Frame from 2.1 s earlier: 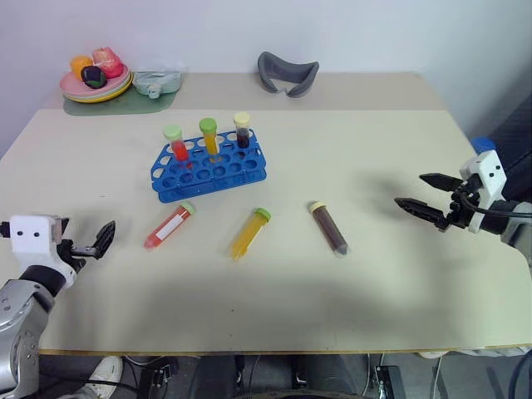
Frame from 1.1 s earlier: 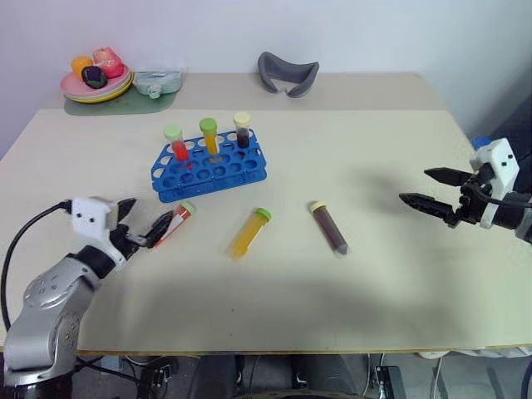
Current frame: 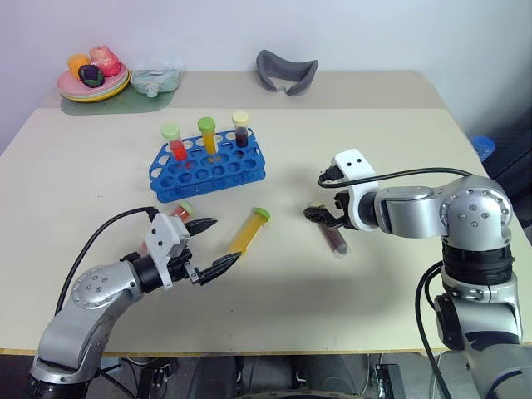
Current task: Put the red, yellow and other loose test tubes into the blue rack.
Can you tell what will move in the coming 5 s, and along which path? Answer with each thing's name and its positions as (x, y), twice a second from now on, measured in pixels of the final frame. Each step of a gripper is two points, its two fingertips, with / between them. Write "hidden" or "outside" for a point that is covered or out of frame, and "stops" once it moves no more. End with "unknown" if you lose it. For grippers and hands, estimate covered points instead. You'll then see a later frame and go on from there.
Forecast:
dark brown test tube with cream cap: (329, 229) (329, 229) (329, 229) (329, 229) (329, 229) (329, 229) (329, 229) (328, 228) (300, 195) (260, 143) (249, 135)
left gripper: (218, 220)/(241, 253) (237, 234)/(257, 274) (248, 246)/(266, 290) (250, 244)/(269, 287) (250, 240)/(269, 283) (250, 240)/(268, 283) (249, 241)/(267, 283) (249, 239)/(268, 281) (218, 220)/(244, 253) (171, 191)/(208, 208) (164, 183)/(202, 197)
right gripper: (304, 213)/(334, 198) (310, 229)/(339, 212) (309, 237)/(338, 220) (306, 224)/(333, 209) (305, 216)/(331, 205) (307, 218)/(331, 207) (311, 219)/(329, 210) (310, 218)/(327, 210) (285, 184)/(302, 177) (248, 127)/(267, 124) (237, 118)/(258, 115)

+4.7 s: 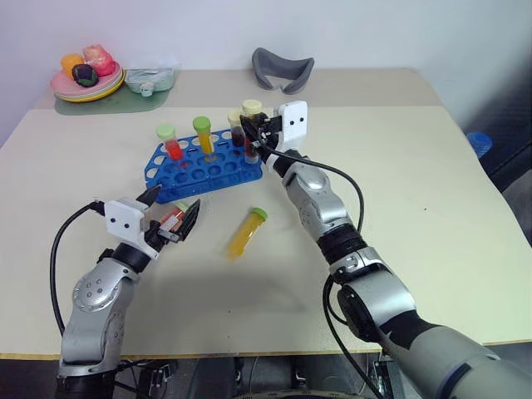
dark brown test tube with cream cap: (251, 133) (247, 136) (243, 139) (241, 148) (245, 151) (248, 154) stops
left gripper: (161, 185)/(200, 199) (165, 182)/(204, 196) (170, 179)/(207, 194) (174, 178)/(211, 194) (183, 182)/(218, 199) (192, 186)/(226, 205) (214, 189)/(249, 208) (229, 205)/(266, 224) (241, 215)/(278, 232) (245, 217)/(276, 232) (248, 218)/(270, 229)
right gripper: (240, 115)/(260, 113) (235, 120)/(256, 117) (231, 124)/(251, 120) (227, 134)/(253, 122) (250, 163)/(273, 142) (274, 193)/(293, 162) (295, 219)/(310, 182) (316, 250)/(322, 209) (319, 256)/(325, 214) stops

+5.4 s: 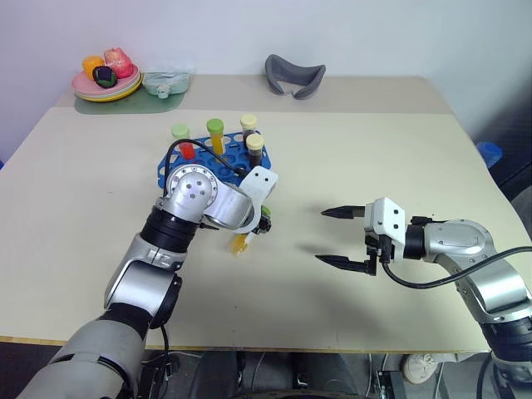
yellow test tube with green cap: (250, 230) (238, 211) (226, 189) (200, 140) (205, 132) (209, 145) (216, 152) (218, 154) (221, 159) stops
left gripper: (249, 219)/(265, 228) (237, 200)/(253, 208) (224, 178)/(240, 184) (189, 124)/(210, 125) (192, 115)/(213, 112) (197, 129)/(216, 125) (203, 136)/(222, 133) (207, 138)/(226, 135) (205, 136)/(237, 137) (168, 125)/(216, 128) (135, 144)/(182, 145)
right gripper: (314, 255)/(321, 213) (313, 250)/(320, 207) (311, 242)/(319, 200) (299, 228)/(309, 186) (288, 214)/(304, 176) (290, 213)/(308, 178) (289, 213)/(308, 177) (289, 212)/(308, 177) (289, 211)/(308, 176) (289, 212)/(308, 177) (287, 214)/(305, 179)

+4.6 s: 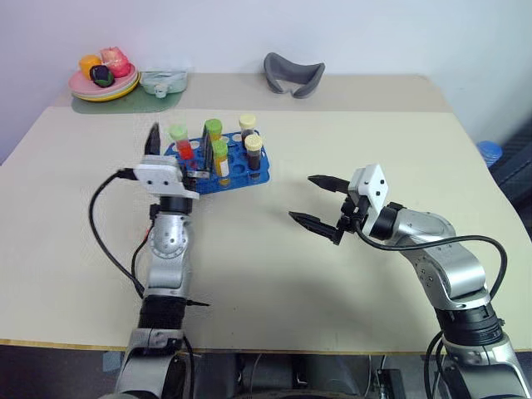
red test tube with pale green cap: (170, 219) (170, 219) (166, 220) (164, 220) (164, 220) (165, 212) (173, 189) (174, 158) (177, 155) stops
left gripper: (156, 122)/(205, 125) (127, 152)/(173, 152) (134, 190)/(172, 202) (143, 211)/(175, 230) (155, 210)/(178, 224) (163, 201)/(178, 212) (168, 179)/(185, 189) (167, 148)/(186, 155) (168, 145)/(187, 147) stops
right gripper: (288, 212)/(308, 178) (287, 215)/(304, 180) (285, 216)/(302, 180) (283, 215)/(301, 180) (282, 215)/(299, 180) (281, 214)/(298, 180) (281, 214)/(298, 180) (280, 215)/(298, 180) (279, 217)/(296, 182) stops

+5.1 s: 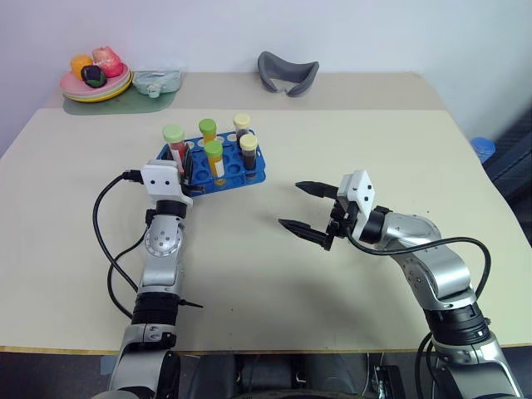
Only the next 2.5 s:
red test tube with pale green cap: (180, 157) (178, 157) (180, 162) (180, 165) stops
left gripper: (169, 147)/(188, 145) (167, 147)/(186, 145) (170, 153)/(190, 154) (146, 170)/(175, 174) (116, 189)/(156, 198) (108, 214)/(150, 228)
right gripper: (278, 219)/(294, 184) (278, 219)/(294, 184) (276, 221)/(293, 185) (287, 223)/(303, 187) (301, 226)/(316, 190) (315, 227)/(329, 192)

